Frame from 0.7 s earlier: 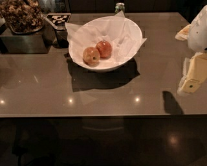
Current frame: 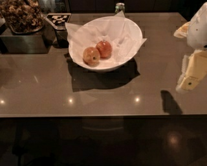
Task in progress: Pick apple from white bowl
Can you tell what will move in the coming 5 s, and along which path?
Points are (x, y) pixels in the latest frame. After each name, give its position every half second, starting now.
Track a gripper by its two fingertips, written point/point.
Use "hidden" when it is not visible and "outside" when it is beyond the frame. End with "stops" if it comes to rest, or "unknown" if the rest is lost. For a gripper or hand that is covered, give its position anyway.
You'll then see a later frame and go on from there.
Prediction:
robot gripper: (179, 91)/(175, 35) (158, 72)/(149, 21) (142, 60)/(132, 12) (134, 53)/(123, 8) (129, 50)/(120, 7) (122, 45)/(119, 17) (121, 43)/(119, 21) (116, 48)/(110, 25) (112, 50)/(105, 28) (110, 51)/(103, 30) (109, 52)/(102, 30)

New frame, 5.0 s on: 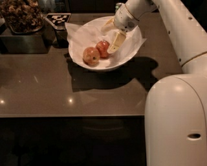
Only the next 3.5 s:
red apple: (104, 49) (104, 49) (104, 49) (104, 50) (104, 50) (105, 50) (108, 47) (110, 44)
robot gripper: (109, 52)/(102, 30) (107, 55)/(101, 34) (105, 57)/(100, 38) (104, 58)/(99, 41) (103, 60)/(98, 45) (103, 60)/(99, 45) (106, 57)/(103, 41) (108, 54)/(105, 38)

